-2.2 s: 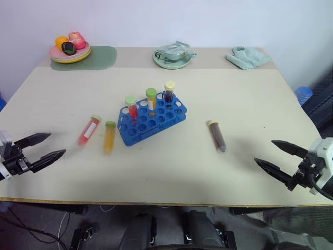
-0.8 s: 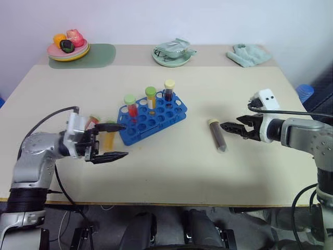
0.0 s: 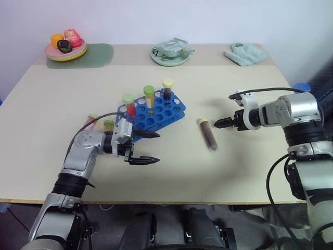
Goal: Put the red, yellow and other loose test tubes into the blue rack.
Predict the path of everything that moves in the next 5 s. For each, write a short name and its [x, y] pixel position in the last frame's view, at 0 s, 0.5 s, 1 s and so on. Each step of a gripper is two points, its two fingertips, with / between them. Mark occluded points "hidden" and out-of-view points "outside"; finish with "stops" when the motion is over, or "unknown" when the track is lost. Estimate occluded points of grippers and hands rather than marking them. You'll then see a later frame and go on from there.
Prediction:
brown test tube with cream cap: [208, 135] [198, 136] [195, 137] hidden [275, 137] [283, 139] [278, 138] [270, 136] [260, 134] [253, 134] [251, 133]
left gripper: [160, 136]/[160, 160] [158, 138]/[158, 161] [154, 140]/[154, 163] [152, 141]/[153, 164] [151, 139]/[152, 162] [152, 138]/[152, 161] [154, 138]/[154, 161] [161, 131]/[160, 155] [166, 122]/[166, 148] [165, 124]/[166, 149] [164, 125]/[164, 150]
right gripper: [217, 122]/[214, 125] [200, 130]/[196, 133] [183, 133]/[179, 136] [171, 125]/[167, 128] [218, 97]/[215, 99] [244, 101]/[241, 103] [267, 111]/[265, 114] [261, 124]/[259, 127] [254, 126]/[251, 129] [246, 124]/[243, 128] [244, 122]/[241, 127]

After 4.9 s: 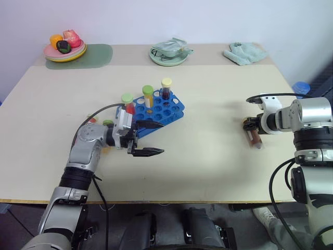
brown test tube with cream cap: [252, 133] [239, 123] [207, 88] [173, 93] [167, 95] [171, 94] [170, 95] [170, 95] [170, 97] [170, 104] [176, 104]
yellow test tube with green cap: [107, 136] [106, 137] [104, 137] [103, 138] [102, 138] [101, 139] [100, 140] [100, 140] [100, 140] [102, 140] [107, 137]
red test tube with pale green cap: [86, 130] [85, 130] [84, 130] hidden hidden [81, 131] [80, 133] [80, 133] [80, 133] [81, 132] [85, 131]
blue test tube rack: [149, 116] [148, 116] [147, 116] [146, 117] [145, 117] [144, 118] [143, 119] [143, 119] [143, 119] [144, 119] [149, 117]
left gripper: [164, 126]/[164, 151] [161, 124]/[162, 149] [145, 116]/[150, 138] [117, 98]/[131, 118] [116, 98]/[132, 119] [109, 104]/[125, 124] [108, 106]/[123, 127] [105, 106]/[121, 126] [105, 105]/[121, 126] [100, 105]/[118, 123] [85, 113]/[104, 118]
right gripper: [246, 122]/[243, 127] [234, 112]/[229, 117] [211, 76]/[198, 81] [178, 82]/[166, 86] [172, 85]/[159, 88] [177, 85]/[165, 86] [177, 86]/[164, 87] [177, 86]/[164, 86] [177, 86]/[163, 88] [178, 92]/[159, 100] [194, 110]/[180, 130]

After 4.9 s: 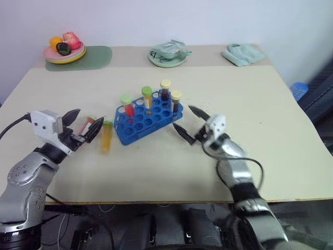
brown test tube with cream cap: [175, 105] [178, 104] [179, 104] [178, 104] [178, 104] [177, 104] [183, 104] [184, 104] [188, 104] stops
yellow test tube with green cap: [106, 137] [107, 136] [101, 136] [96, 136] [96, 131] [97, 116] [133, 93] [160, 105] [167, 105] [176, 99] [178, 94]
red test tube with pale green cap: [84, 131] [87, 130] [86, 129] hidden hidden [82, 130] hidden [85, 125] stops
blue test tube rack: [148, 118] [150, 117] [151, 116] [150, 116] [150, 116] [149, 117] [155, 116] [156, 116] [160, 116] stops
left gripper: [80, 109]/[104, 117] [100, 123]/[106, 122] [106, 126]/[108, 130] [107, 127]/[109, 131] [100, 124]/[106, 128] [94, 109]/[105, 110] [129, 82]/[143, 85] [158, 96]/[169, 101] [166, 97]/[177, 103] [173, 89]/[185, 95] [175, 84]/[188, 90]
right gripper: [188, 106]/[172, 123] [209, 121]/[205, 149] [209, 114]/[206, 143] [209, 113]/[206, 142] [210, 111]/[207, 140] [211, 109]/[208, 137] [222, 111]/[213, 136] [237, 114]/[224, 137] [245, 112]/[229, 135] [245, 109]/[229, 133] [246, 109]/[230, 133]

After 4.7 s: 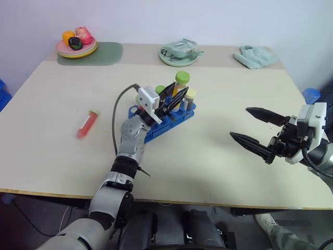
yellow test tube with green cap: [178, 92] [177, 95] [176, 99] [176, 101] [177, 104] [176, 105] [172, 112] [170, 113] [169, 112] stops
left gripper: [176, 82]/[189, 87] [175, 86]/[187, 92] [174, 91]/[185, 96] [174, 94]/[184, 100] [176, 97]/[186, 102] [175, 96]/[187, 103] [169, 94]/[189, 109] [133, 79]/[154, 87] [85, 77]/[101, 78] [87, 106]/[90, 111] [92, 113]/[95, 117]
right gripper: [245, 109]/[229, 133] [246, 109]/[230, 132] [247, 109]/[230, 132] [247, 110]/[231, 133] [248, 115]/[232, 137] [256, 126]/[240, 148] [258, 127]/[242, 149] [248, 120]/[234, 144] [223, 115]/[214, 143] [204, 114]/[199, 144] [205, 112]/[199, 141]

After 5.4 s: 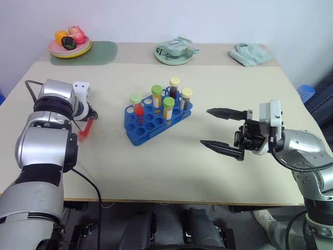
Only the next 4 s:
red test tube with pale green cap: [87, 125] [106, 126] [126, 114] [145, 109] [153, 111] [155, 114] [153, 116] [150, 121] [150, 121]
left gripper: [93, 113]/[97, 117] [107, 108]/[120, 111] [125, 97]/[139, 105] [145, 93]/[158, 102] [153, 96]/[166, 105] [154, 99]/[167, 108] [151, 102]/[165, 111] [144, 105]/[160, 122] [117, 102]/[135, 118]
right gripper: [206, 111]/[200, 141] [212, 110]/[204, 139] [222, 112]/[212, 138] [231, 113]/[219, 138] [235, 114]/[222, 139] [236, 114]/[223, 139] [236, 111]/[223, 137] [237, 112]/[223, 137] [234, 121]/[219, 143]

